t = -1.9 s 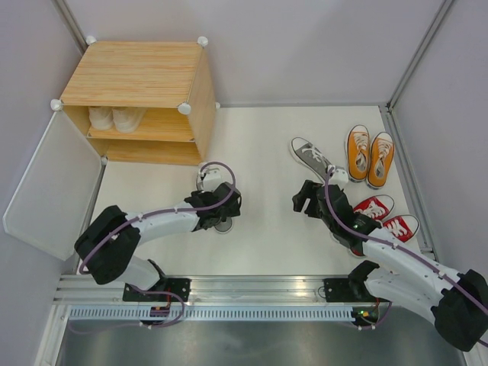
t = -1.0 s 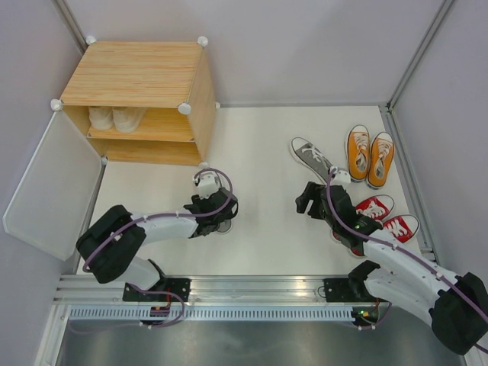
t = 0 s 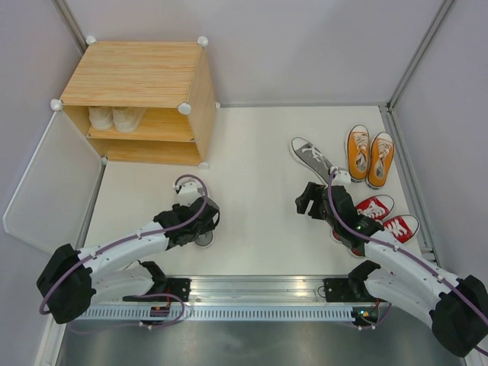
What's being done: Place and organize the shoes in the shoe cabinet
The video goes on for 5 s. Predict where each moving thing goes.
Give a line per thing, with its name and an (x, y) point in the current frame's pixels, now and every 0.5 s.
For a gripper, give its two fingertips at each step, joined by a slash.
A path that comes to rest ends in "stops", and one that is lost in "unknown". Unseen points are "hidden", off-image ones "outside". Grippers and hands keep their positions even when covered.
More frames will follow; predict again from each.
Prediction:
grey sneaker: (198, 213) (162, 176) (147, 154) (150, 138) (153, 125) stops
robot's left gripper: (191, 223)/(208, 219) (164, 195)/(180, 188) (141, 168)/(158, 164) (143, 138)/(160, 137) (144, 128)/(161, 128) (145, 126)/(161, 127) (143, 126)/(159, 127) (142, 122)/(159, 123) (137, 118)/(162, 120) stops

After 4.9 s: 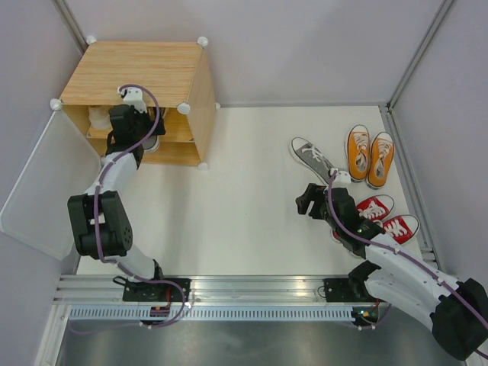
robot's left gripper: (137, 119)/(161, 119) (136, 121)/(161, 119) (134, 123)/(159, 121) (134, 123)/(159, 122) (133, 124)/(158, 122) (131, 119)/(157, 117) (129, 118)/(155, 116) (131, 130)/(157, 127) (135, 145)/(161, 142) (135, 144)/(160, 141) (131, 146)/(157, 143)

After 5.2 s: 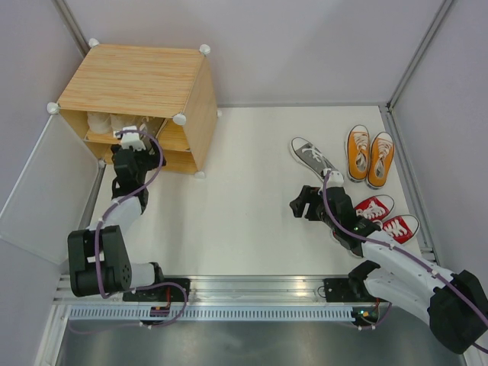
grey sneaker: (149, 130) (149, 130) (149, 130) (150, 129) (152, 124) (153, 121) (155, 117) (157, 114) (158, 111) stops
white sneaker: (101, 115) (101, 115) (101, 115) (101, 115) (102, 115) (104, 112) (107, 110) (109, 108) stops
white sneaker: (127, 118) (127, 118) (127, 118) (127, 118) (127, 117) (129, 114) (130, 112) (132, 109) stops
robot's left gripper: (135, 151)/(160, 147) (135, 144)/(155, 140) (139, 146)/(155, 144) (137, 145)/(155, 142) (138, 139)/(156, 137) (141, 135)/(158, 132) (145, 130)/(162, 127) (146, 128)/(162, 124) (148, 126)/(164, 121) (149, 122)/(165, 117) (150, 122)/(166, 117)

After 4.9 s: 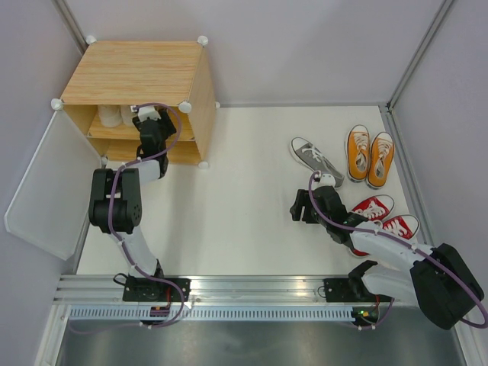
grey sneaker: (159, 109) (154, 116) (153, 128) (152, 128) (152, 128) (152, 128) (152, 128) (154, 123) (156, 117) (157, 113) (157, 113)
wooden shoe cabinet: (140, 101) (138, 105) (142, 113) (142, 114) (142, 114) (142, 114) (142, 114) (142, 111) (141, 105) (140, 101) (140, 101)
translucent cabinet door: (56, 186) (50, 187) (51, 188) (52, 188) (51, 187) (50, 187) (50, 187) (53, 187) (60, 185) (67, 184) (67, 184)
white sneaker: (133, 108) (130, 113) (133, 121) (133, 121) (133, 121) (133, 121) (133, 121) (134, 118) (134, 113) stops
robot's left gripper: (150, 122)/(166, 117) (134, 133)/(157, 124) (137, 145)/(160, 137) (143, 144)/(166, 139) (131, 146)/(155, 138) (124, 156)/(147, 144) (122, 139)/(149, 132) (137, 154)/(166, 153) (129, 157)/(159, 155) (131, 159)/(160, 157) (138, 163)/(166, 160)
robot's right gripper: (291, 209)/(308, 210) (291, 207)/(308, 207) (291, 205)/(309, 205) (290, 206)/(308, 206) (287, 208)/(307, 207) (267, 212)/(286, 207) (202, 187)/(207, 184) (169, 170)/(174, 168) (191, 140)/(197, 139) (211, 157)/(222, 153) (312, 143)/(334, 146)

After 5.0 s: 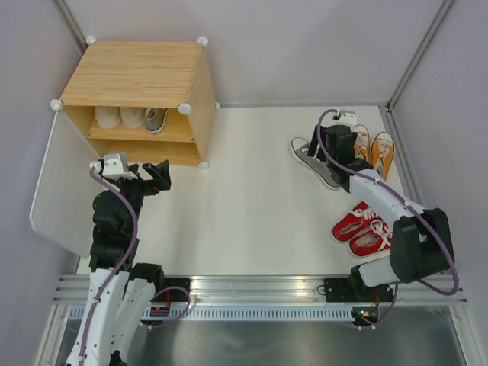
grey sneaker: (316, 162) (316, 163) (310, 166) (260, 186) (238, 194) stops
robot's left gripper: (139, 163)/(166, 160) (141, 163)/(168, 160) (141, 163)/(169, 160) (144, 163)/(170, 160) (146, 163)/(172, 160) (161, 166)/(187, 165) (213, 199)/(237, 205) (226, 210)/(249, 217) (221, 212)/(246, 216) (223, 214)/(245, 215) (225, 212)/(243, 212)
robot's right gripper: (314, 145)/(335, 149) (317, 159)/(337, 161) (317, 162)/(317, 162) (262, 184)/(262, 184) (226, 175)/(240, 184) (269, 152)/(287, 164) (298, 178)/(318, 186) (300, 183)/(320, 189) stops

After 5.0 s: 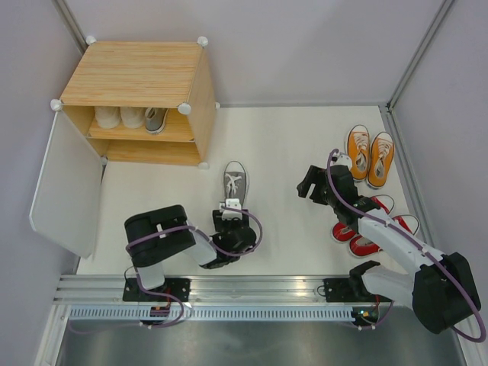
grey sneaker: (235, 194) (226, 205) (220, 213) (226, 213) (227, 209) (227, 208) (225, 207) (206, 213) (185, 198) (171, 192) (178, 220)
robot's left gripper: (225, 212)/(243, 212) (214, 216)/(232, 216) (208, 228)/(225, 229) (212, 228)/(236, 230) (215, 225)/(240, 227) (220, 224)/(244, 225) (223, 221)/(238, 221) (203, 229)/(218, 228) (177, 225)/(194, 222) (166, 182)/(182, 178) (170, 156)/(170, 156)

